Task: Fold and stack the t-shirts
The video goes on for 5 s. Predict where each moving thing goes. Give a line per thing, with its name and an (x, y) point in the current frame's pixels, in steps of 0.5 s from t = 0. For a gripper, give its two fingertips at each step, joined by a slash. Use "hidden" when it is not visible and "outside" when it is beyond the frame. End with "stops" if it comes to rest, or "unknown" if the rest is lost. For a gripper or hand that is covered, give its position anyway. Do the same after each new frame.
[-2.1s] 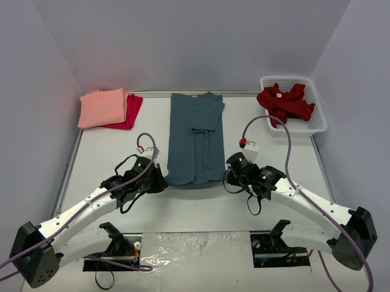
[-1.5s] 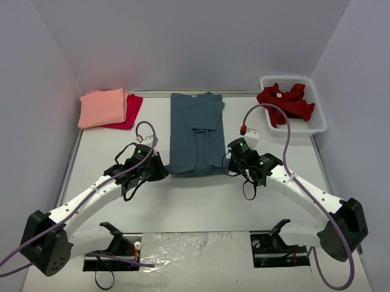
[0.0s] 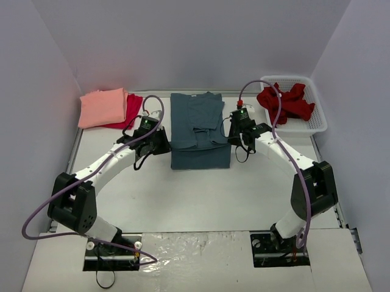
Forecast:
robot's left gripper: (170, 149)/(171, 149) (170, 144)/(172, 144) (170, 140)/(172, 140) (170, 137)/(172, 136) (172, 133)/(173, 133) (172, 132)/(173, 132) (173, 133)/(174, 132) (168, 134)/(179, 131) (167, 132)/(179, 130) (165, 151)/(177, 149) (165, 156)/(176, 154)
robot's right gripper: (231, 141)/(232, 141) (229, 136)/(231, 136) (228, 132)/(230, 133) (227, 127)/(228, 127) (227, 125)/(228, 126) (225, 126)/(227, 126) (224, 126)/(226, 126) (221, 124)/(233, 126) (222, 126)/(234, 128) (225, 139)/(238, 140) (227, 150)/(240, 151)

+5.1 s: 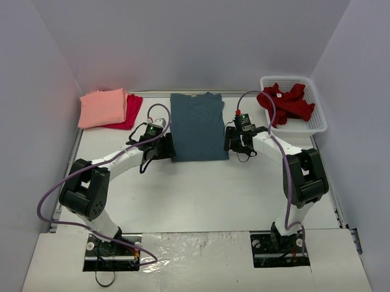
robot's left gripper: (166, 155)/(176, 154) (167, 158)/(175, 157) (167, 161)/(175, 160) (169, 161)/(177, 160) (172, 159)/(178, 159) stops
robot's right gripper: (226, 150)/(238, 151) (224, 150)/(236, 151) (224, 151)/(235, 152) (224, 153)/(235, 154) (225, 154)/(235, 155) (225, 154)/(235, 155) (225, 155)/(235, 157) (224, 155)/(232, 156) (224, 155)/(229, 155) stops

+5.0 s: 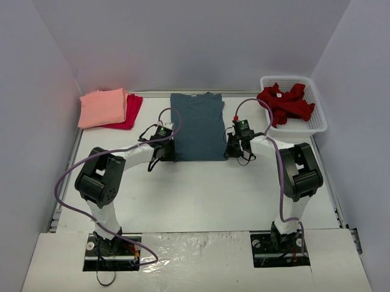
blue-grey t-shirt: (199, 128) (196, 130) (196, 138) (196, 146) (195, 153) (194, 153) (192, 153) (191, 152) stops
robot's left gripper: (175, 159)/(176, 159) (173, 163)/(174, 163) (172, 173)/(174, 173) (170, 182)/(172, 182) (168, 186)/(170, 186) (164, 180)/(166, 180) (161, 175)/(162, 175) (160, 170)/(162, 170) (161, 163)/(162, 163) (159, 159)/(161, 159) (162, 155)/(164, 155)
robot's right gripper: (225, 156)/(226, 156) (224, 158)/(225, 158) (225, 166)/(226, 166) (225, 178)/(226, 178) (226, 180)/(227, 180) (225, 178)/(227, 178) (224, 170)/(226, 170) (224, 163)/(225, 163) (221, 158)/(222, 158) (222, 152)/(223, 152) (225, 147)/(227, 147)

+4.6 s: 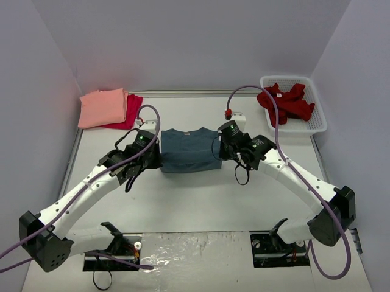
robot's left gripper: (159, 159)/(161, 159) (163, 155)/(164, 155) (161, 149)/(163, 149) (159, 146)/(161, 146) (160, 142)/(161, 142) (161, 139)/(165, 139) (152, 141)/(164, 139) (155, 145)/(167, 144) (148, 157)/(160, 154) (141, 160)/(153, 156) (139, 160)/(151, 157)
robot's right gripper: (222, 152)/(224, 152) (225, 147)/(227, 147) (223, 141)/(224, 141) (220, 136)/(221, 136) (219, 133)/(220, 133) (218, 130)/(222, 130) (212, 127)/(227, 128) (215, 137)/(218, 137) (193, 145)/(194, 145) (184, 156)/(185, 156) (181, 158)/(184, 158)

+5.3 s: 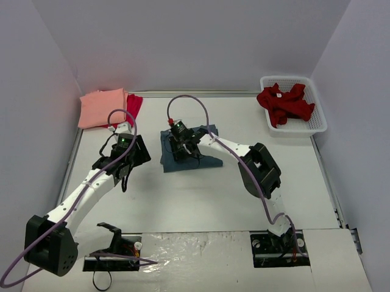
robot's left gripper: (134, 158)/(147, 154) (126, 164)/(138, 157) (120, 165)/(131, 158) (119, 168)/(130, 160) (119, 169)/(130, 161) (125, 171)/(135, 162) (137, 172)/(145, 159) (147, 168)/(151, 154) (157, 162)/(159, 148) (166, 159)/(168, 145) (172, 158)/(174, 147)
robot's right gripper: (176, 159)/(182, 157) (166, 170)/(173, 166) (164, 170)/(171, 166) (165, 173)/(172, 169) (166, 171)/(169, 170) (167, 170)/(169, 170) (171, 171)/(172, 170) (170, 167)/(172, 166) stops

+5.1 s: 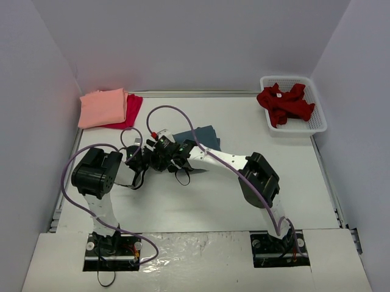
blue-grey t-shirt: (192, 150) (192, 150) (192, 150) (192, 150) (190, 150) (187, 147) (183, 140) (177, 135) (167, 128) (157, 119) (147, 112)
robot's left gripper: (173, 158)/(174, 147) (174, 156)/(175, 149) (175, 155)/(176, 151) (176, 154)/(176, 152) (175, 151)/(176, 149) (172, 147)/(174, 146) (168, 135)/(170, 134) (163, 128)/(165, 127) (158, 113)/(160, 112) (145, 107)/(147, 107) (136, 99)/(138, 98)
robot's right gripper: (173, 167)/(174, 167) (174, 167)/(175, 166) (174, 168)/(176, 167) (168, 173)/(185, 163) (174, 164)/(195, 154) (184, 169)/(204, 158) (194, 168)/(215, 158) (198, 164)/(219, 156) (200, 165)/(220, 157) (199, 169)/(219, 161) (197, 174)/(217, 166)

